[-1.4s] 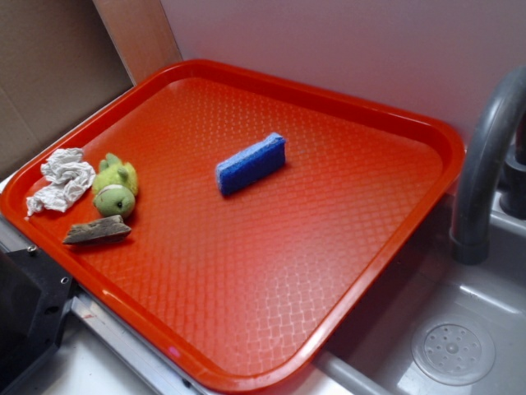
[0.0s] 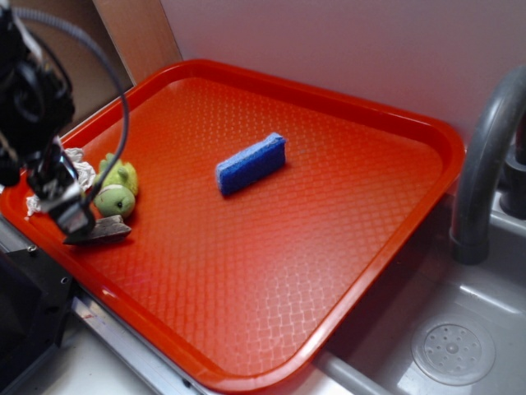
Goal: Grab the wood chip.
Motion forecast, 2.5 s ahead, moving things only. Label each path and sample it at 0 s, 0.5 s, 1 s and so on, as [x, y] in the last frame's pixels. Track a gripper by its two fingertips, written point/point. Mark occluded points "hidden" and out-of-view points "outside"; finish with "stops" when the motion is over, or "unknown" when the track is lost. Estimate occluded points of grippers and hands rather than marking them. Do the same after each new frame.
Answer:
brown wood chip: [98, 231] [98, 231] [100, 231] [96, 232] [106, 142] [117, 52]
green plush toy: [115, 188] [119, 186] [125, 185] [129, 182] stops
robot's right gripper: [79, 175]/[93, 208] [99, 199]/[111, 234] [113, 221]/[124, 255] [116, 225]/[123, 248] [110, 135]/[126, 153] [130, 37]/[160, 50]

